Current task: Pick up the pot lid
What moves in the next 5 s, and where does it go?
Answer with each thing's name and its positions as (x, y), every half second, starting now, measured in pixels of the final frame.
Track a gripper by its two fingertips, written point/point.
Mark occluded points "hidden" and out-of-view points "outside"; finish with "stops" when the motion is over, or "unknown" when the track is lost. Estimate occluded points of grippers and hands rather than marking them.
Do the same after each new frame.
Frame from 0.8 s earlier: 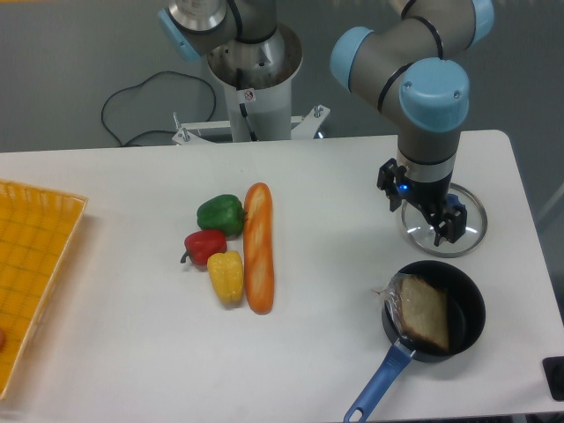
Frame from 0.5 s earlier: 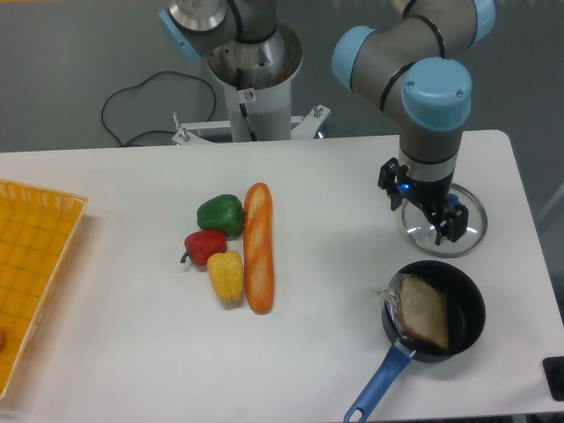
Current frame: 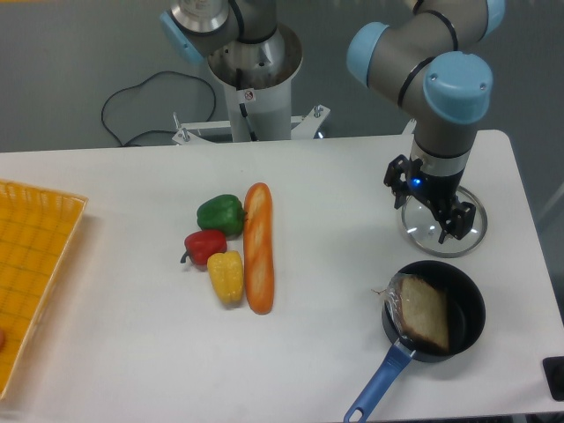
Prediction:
glass pot lid with blue knob: (444, 220) (444, 220) (444, 220) (444, 220) (444, 220) (444, 220) (444, 220) (444, 219) (443, 219) (446, 219) (451, 211)
gripper: (443, 239)/(401, 207) (429, 227)/(396, 192) (440, 214)/(409, 180) (460, 223)/(432, 187) (462, 224)/(435, 189) (461, 224)/(435, 190) (460, 224)/(435, 190) (460, 224)/(436, 191) (456, 221)/(438, 197) (452, 218)/(440, 202) (459, 212)/(447, 196)

